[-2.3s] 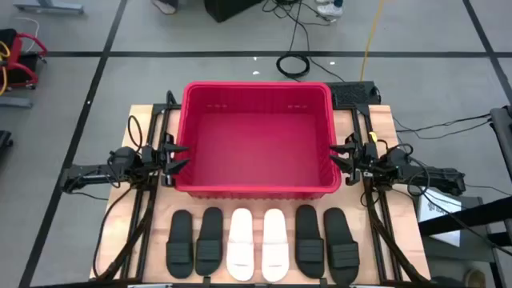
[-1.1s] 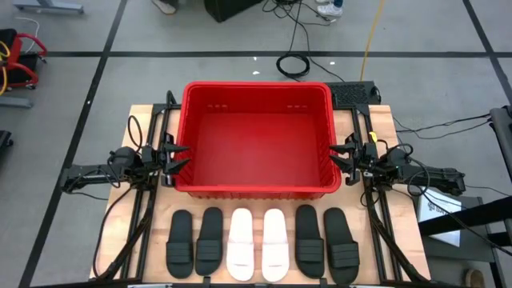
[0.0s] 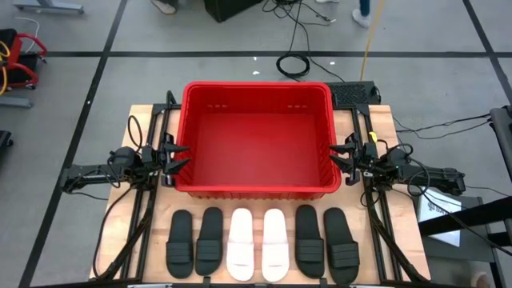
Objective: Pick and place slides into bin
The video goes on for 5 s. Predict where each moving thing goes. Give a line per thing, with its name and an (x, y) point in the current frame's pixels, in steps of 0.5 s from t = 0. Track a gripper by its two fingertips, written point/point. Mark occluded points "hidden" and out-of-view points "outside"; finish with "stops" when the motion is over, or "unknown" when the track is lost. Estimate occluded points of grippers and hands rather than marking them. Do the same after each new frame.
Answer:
robot's left gripper: (189, 149)/(190, 160) (189, 149)/(190, 160) (189, 149)/(190, 160) (189, 149)/(190, 160) (189, 149)/(190, 160) (189, 149)/(190, 160) (189, 149)/(190, 160) (189, 149)/(190, 159) (190, 150)/(190, 160) (180, 146)/(179, 157) (172, 147)/(169, 158)
robot's right gripper: (328, 157)/(328, 149) (328, 157)/(328, 149) (328, 157)/(328, 149) (328, 157)/(328, 149) (328, 157)/(328, 149) (328, 157)/(328, 149) (328, 157)/(328, 149) (338, 151)/(338, 143) (342, 150)/(342, 141) (356, 141)/(356, 133) (356, 149)/(354, 140)

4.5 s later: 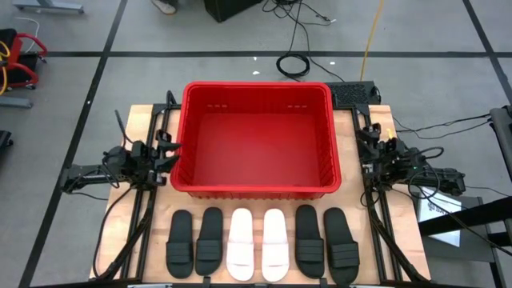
robot's left gripper: (180, 146)/(179, 157) (172, 147)/(169, 158) (163, 131)/(160, 144) (175, 129)/(167, 145) (187, 216)/(173, 232) (196, 267)/(186, 283) (202, 264)/(197, 278) (186, 241)/(182, 254) (183, 236)/(180, 248) (179, 238)/(176, 248) (179, 241)/(177, 250)
robot's right gripper: (356, 141)/(356, 133) (356, 149)/(354, 140) (358, 141)/(356, 130) (366, 128)/(363, 114) (362, 126)/(359, 112) (338, 143)/(334, 130) (320, 151)/(317, 139) (312, 155)/(309, 142) (305, 158)/(302, 146) (303, 160)/(300, 148) (298, 163)/(295, 152)

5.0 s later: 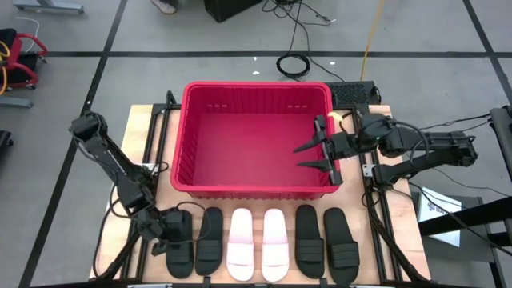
black slide sandal: (180, 244) (180, 244) (180, 244) (181, 244) (181, 244) (181, 250) (185, 251) (197, 241) (209, 231) (205, 188) (202, 144)
robot's left gripper: (179, 241)/(177, 250) (182, 246)/(180, 255) (182, 254)/(179, 262) (185, 253)/(182, 260) (183, 258)/(183, 258) (182, 266)/(181, 266) (182, 272)/(182, 273) (189, 268)/(188, 269) (202, 248)/(202, 248) (199, 200)/(199, 200) (204, 161)/(204, 162)
robot's right gripper: (298, 163)/(295, 152) (295, 166)/(292, 155) (295, 166)/(292, 155) (295, 166)/(292, 155) (295, 166)/(292, 155) (295, 166)/(292, 155) (295, 166)/(292, 155) (295, 166)/(292, 155) (292, 167)/(289, 156) (286, 170)/(283, 159) (285, 170)/(282, 159)

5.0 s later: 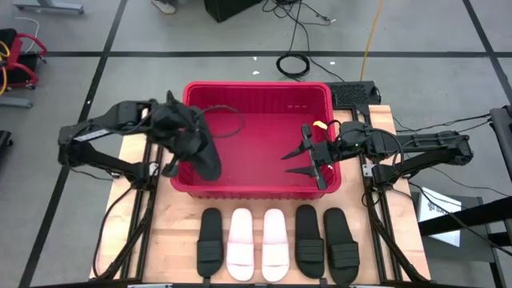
black slide sandal: (202, 144) (203, 141) (206, 152) (206, 160) (205, 164) stops
robot's left gripper: (204, 161)/(204, 162) (206, 154)/(205, 155) (209, 162)/(209, 162) (207, 168)/(207, 168) (208, 174)/(207, 174) (206, 176)/(206, 177) (206, 175)/(206, 176) (207, 173)/(205, 178) (206, 171)/(204, 177) (208, 164)/(206, 171) (208, 148)/(207, 156)

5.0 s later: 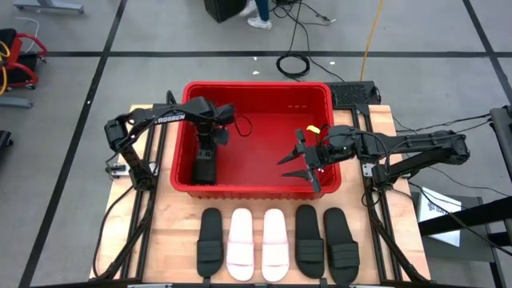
robot's left gripper: (208, 148)/(207, 156) (206, 135)/(205, 145) (200, 119)/(200, 131) (200, 133)/(199, 146) (207, 173)/(201, 187) (210, 210)/(205, 223) (213, 223)/(208, 235) (210, 236)/(204, 248) (208, 239)/(204, 251) (210, 238)/(206, 249) (212, 237)/(209, 248)
robot's right gripper: (281, 174)/(278, 164) (281, 174)/(278, 164) (280, 174)/(277, 163) (280, 173)/(277, 163) (281, 176)/(278, 166) (282, 185)/(279, 175) (284, 191)/(280, 180) stops

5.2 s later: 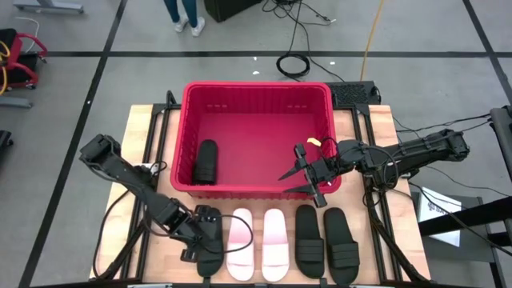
black slide sandal: (210, 242) (210, 242) (211, 243) (211, 245) (212, 247) (212, 248) (211, 241) (211, 214) (210, 180) (209, 147) (207, 125)
robot's left gripper: (210, 235)/(207, 246) (208, 245)/(204, 255) (211, 248)/(207, 256) (209, 252)/(208, 253) (206, 256)/(206, 256) (204, 258)/(203, 258) (198, 254)/(197, 255) (201, 225)/(201, 226) (197, 181)/(196, 182) (200, 151)/(200, 153) (203, 132)/(203, 133)
robot's right gripper: (283, 191)/(279, 180) (283, 191)/(279, 180) (283, 191)/(279, 180) (283, 191)/(279, 180) (283, 191)/(279, 180) (283, 191)/(279, 180) (283, 191)/(279, 180) (283, 191)/(279, 180) (281, 182)/(278, 172) (288, 147)/(288, 136) (292, 132)/(293, 122)

